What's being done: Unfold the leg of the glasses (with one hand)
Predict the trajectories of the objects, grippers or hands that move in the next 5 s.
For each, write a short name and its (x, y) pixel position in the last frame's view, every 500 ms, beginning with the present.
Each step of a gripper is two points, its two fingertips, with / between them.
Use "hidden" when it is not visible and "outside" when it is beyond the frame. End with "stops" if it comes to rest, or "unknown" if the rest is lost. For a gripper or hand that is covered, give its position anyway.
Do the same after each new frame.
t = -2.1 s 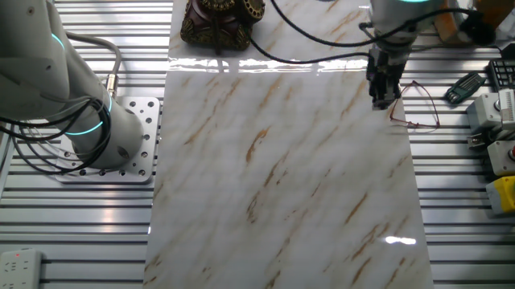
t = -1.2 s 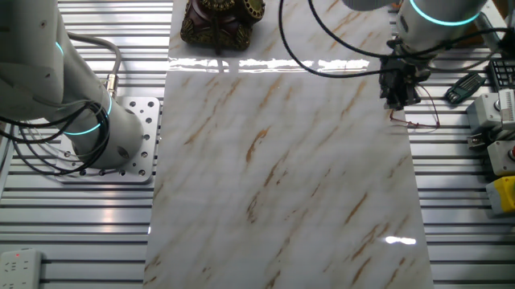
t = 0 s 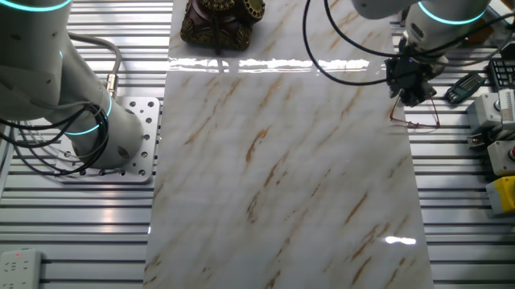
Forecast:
gripper: (394, 99)/(399, 105) (399, 99)/(405, 104) (401, 100)/(408, 104) (402, 106)/(409, 110) (404, 110)/(404, 110) (401, 108)/(407, 112) (401, 109)/(406, 112) (401, 109)/(408, 112) (400, 109)/(408, 113) (400, 109)/(408, 112) (405, 105)/(412, 109)

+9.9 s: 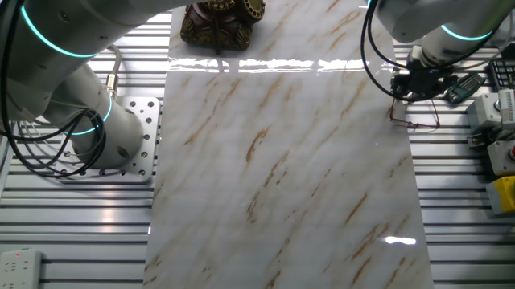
gripper: (399, 102)/(406, 103) (399, 101)/(407, 103) (398, 101)/(408, 103) (395, 100)/(410, 103) (390, 98)/(414, 102) (389, 98)/(414, 102) (387, 97)/(418, 101) (384, 94)/(422, 100) (386, 93)/(417, 99) (389, 88)/(420, 98) (388, 86)/(411, 102)

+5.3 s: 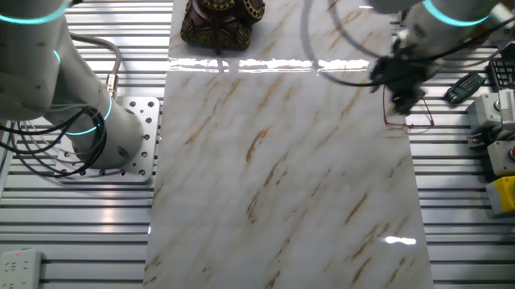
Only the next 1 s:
gripper: (371, 95)/(386, 114) (341, 106)/(347, 131) (320, 114)/(319, 140)

